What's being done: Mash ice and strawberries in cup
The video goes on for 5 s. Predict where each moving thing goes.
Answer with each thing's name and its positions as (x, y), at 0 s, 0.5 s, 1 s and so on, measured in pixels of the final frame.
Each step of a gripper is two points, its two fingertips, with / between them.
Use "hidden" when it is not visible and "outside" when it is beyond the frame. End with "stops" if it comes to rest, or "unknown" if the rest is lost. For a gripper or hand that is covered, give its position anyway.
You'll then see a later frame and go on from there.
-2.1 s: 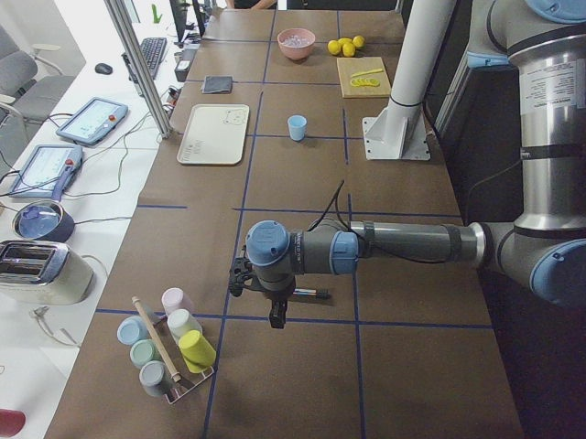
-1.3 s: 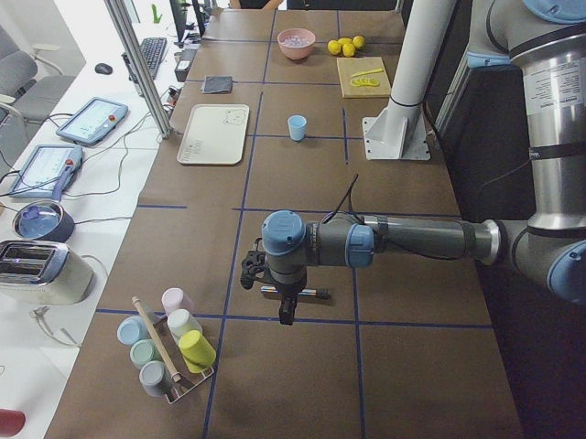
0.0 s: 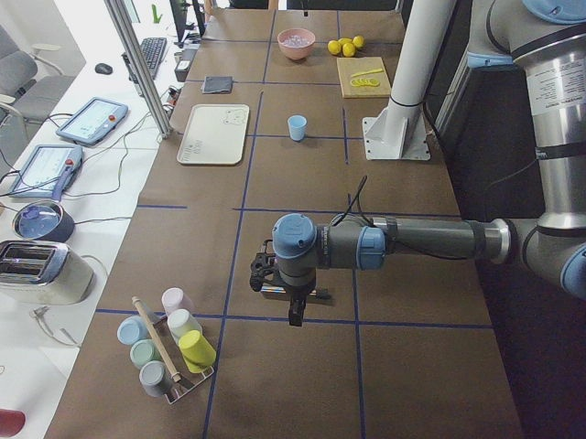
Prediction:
robot's left gripper: (298, 319)/(304, 287) (298, 316)/(303, 284) (296, 315)/(302, 283) (296, 314)/(302, 282) (296, 314)/(302, 282) (296, 312)/(302, 280) (297, 310)/(304, 278) (301, 308)/(307, 276) stops
robot's right gripper: (305, 19)/(304, 13) (303, 33)/(306, 28) (302, 41)/(307, 35) (302, 45)/(308, 39) (301, 46)/(306, 41) (300, 47)/(305, 42) (300, 47)/(304, 44) (300, 46)/(302, 44) (298, 43)/(300, 41) (294, 59)/(297, 58) (296, 88)/(299, 87)

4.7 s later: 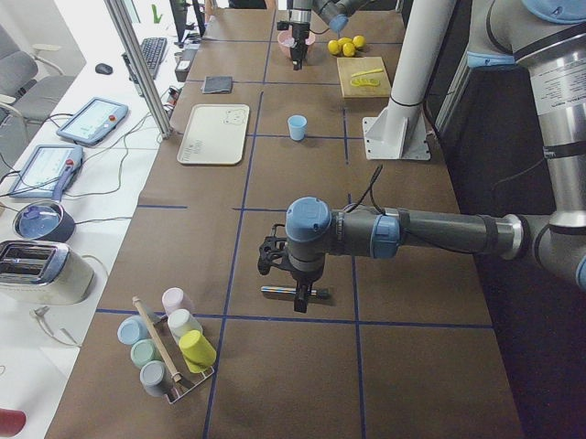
robot's right gripper: (295, 72)/(298, 71) (294, 100)/(297, 99) (295, 113)/(299, 111) (296, 117)/(300, 116) (293, 117)/(302, 113) (285, 93)/(297, 89) (281, 59)/(292, 57) (290, 34)/(293, 30) (297, 33)/(293, 26) (301, 36)/(295, 28) (302, 41)/(296, 34)

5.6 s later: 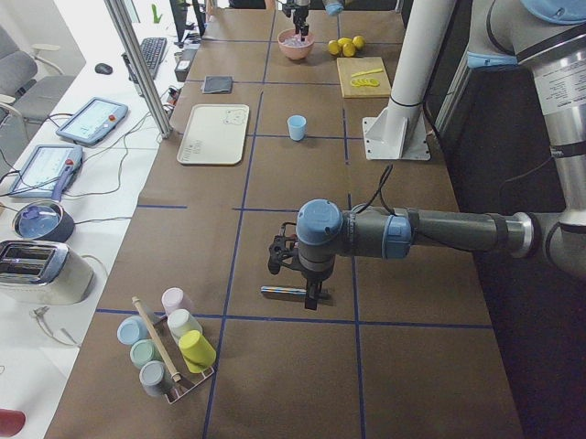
robot's right gripper: (302, 43)/(296, 36) (300, 42)/(295, 36) (299, 42)/(295, 37) (297, 41)/(296, 39) (296, 34)/(295, 32) (298, 28)/(296, 27) (293, 43)/(293, 42) (295, 77)/(297, 76) (296, 109)/(298, 107) (297, 116)/(300, 113) (294, 114)/(300, 109)

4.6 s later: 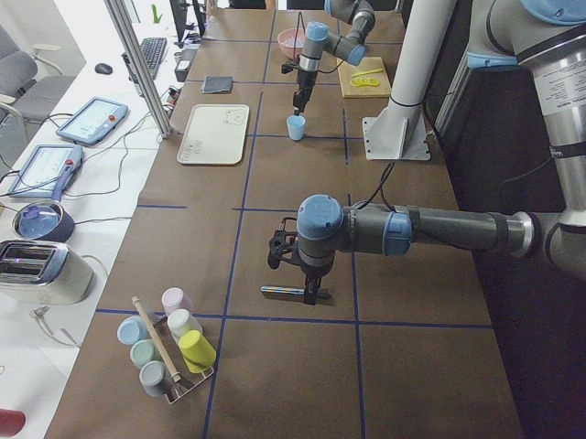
robot's right gripper: (296, 116)/(300, 114) (292, 109)/(299, 105) (298, 74)/(300, 67) (302, 48)/(299, 37) (301, 31)/(295, 22) (298, 35)/(293, 26) (296, 39)/(291, 31) (294, 43)/(289, 35) (294, 45)/(289, 37) (295, 47)/(291, 39) (293, 46)/(292, 43)

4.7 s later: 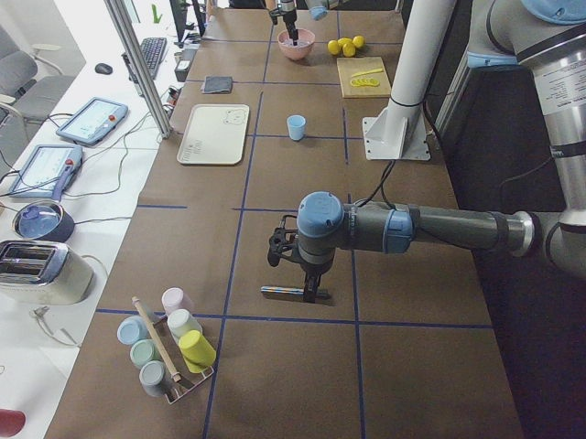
robot's left gripper: (310, 296)/(317, 264) (310, 295)/(316, 263) (310, 295)/(317, 264) (311, 297)/(317, 265) (311, 297)/(317, 266) (310, 296)/(317, 264) (310, 295)/(317, 264) (308, 290)/(315, 259) (302, 267)/(308, 237) (298, 250)/(304, 226) (295, 244)/(297, 222)
robot's right gripper: (295, 47)/(291, 40) (293, 44)/(291, 42) (292, 43)/(291, 41) (293, 63)/(294, 62) (298, 101)/(299, 100) (297, 115)/(299, 113) (297, 117)/(300, 113) (294, 105)/(301, 98) (297, 77)/(302, 70) (300, 53)/(302, 45) (303, 32)/(303, 25)

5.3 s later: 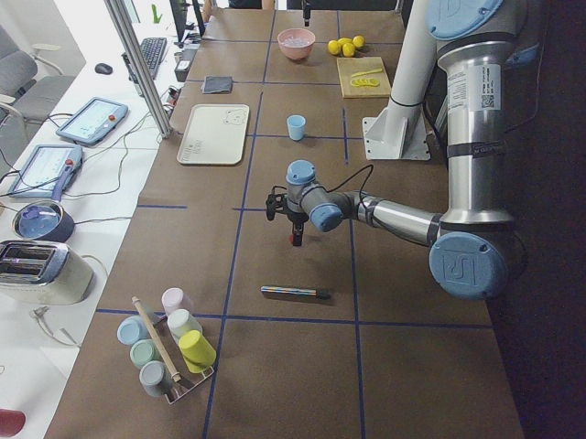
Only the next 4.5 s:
red strawberry: (293, 239) (293, 239) (293, 239) (293, 239) (293, 220) (292, 199) hidden hidden hidden hidden
robot's left gripper: (297, 245)/(298, 224) (297, 245)/(299, 225) (295, 247)/(296, 226) (293, 248)/(294, 230) (293, 241)/(293, 234) (291, 209)/(291, 202) (293, 147)/(292, 140) (299, 121)/(298, 115) stops

